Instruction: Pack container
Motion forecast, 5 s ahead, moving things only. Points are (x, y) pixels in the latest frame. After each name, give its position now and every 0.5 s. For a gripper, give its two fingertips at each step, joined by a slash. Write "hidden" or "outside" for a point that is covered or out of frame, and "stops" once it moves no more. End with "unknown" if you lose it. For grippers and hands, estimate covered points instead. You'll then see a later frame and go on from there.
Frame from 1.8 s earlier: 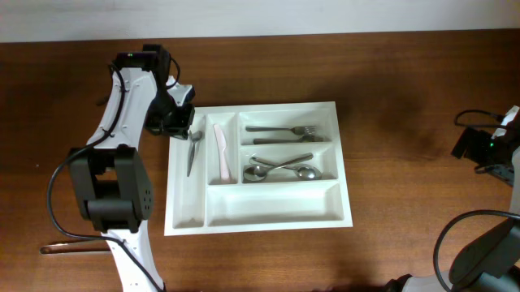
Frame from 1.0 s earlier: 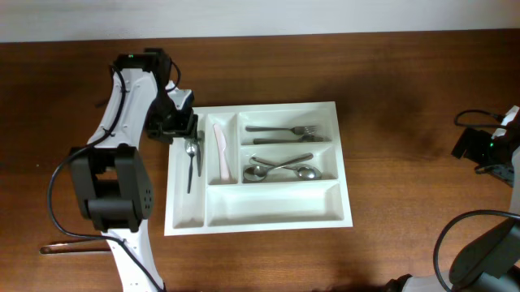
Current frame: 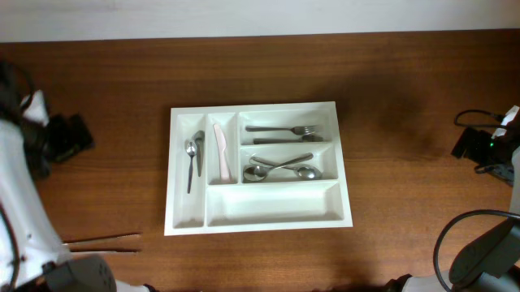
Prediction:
metal tongs: (90, 245) (90, 245) (90, 245) (90, 245) (90, 245) (90, 245) (90, 245) (90, 245) (91, 242) (92, 242) (150, 200)
robot's left gripper: (49, 166)/(93, 141) (79, 239)/(93, 196) (82, 266)/(92, 224) (84, 263)/(93, 223) (89, 266)/(96, 226) (93, 269)/(100, 230) (90, 263)/(99, 224) (91, 263)/(99, 224) (94, 249)/(97, 237) (95, 245)/(96, 242) (76, 214)/(77, 210)

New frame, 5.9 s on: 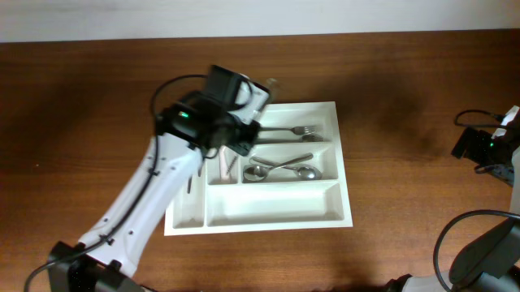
metal tongs: (250, 127) (263, 144) (272, 162) (281, 179) (271, 195) (266, 204) stops
robot's left gripper: (250, 128)/(253, 129) (274, 142)/(276, 145) (282, 162)/(283, 167) (278, 177)/(279, 185) (273, 190)/(273, 200) (275, 191)/(276, 204) (275, 179)/(277, 216) (270, 57)/(296, 97) (126, 35)/(182, 55) (38, 107)/(111, 112) outside/(72, 244)

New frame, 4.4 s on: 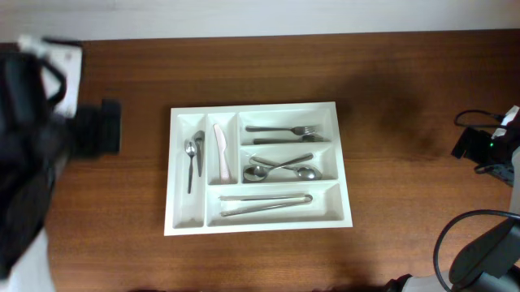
robot's left gripper: (43, 91)/(114, 98) outside/(72, 226) (16, 249)/(95, 245) (26, 243)/(103, 237) (57, 181)/(124, 174) (90, 178)/(146, 173) (100, 180)/(152, 173) (104, 186)/(151, 176) (117, 187)/(162, 181) stops

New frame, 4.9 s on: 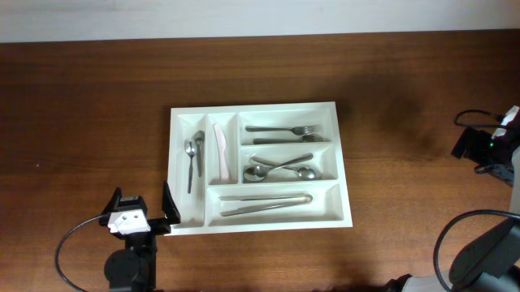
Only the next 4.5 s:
robot's right gripper: (459, 152)/(498, 173) (459, 152)/(498, 173) (478, 81)/(518, 98) (420, 102)/(471, 108) (389, 160)/(443, 154) (372, 177)/(422, 167) (369, 178)/(416, 174) (367, 183)/(410, 182) stops

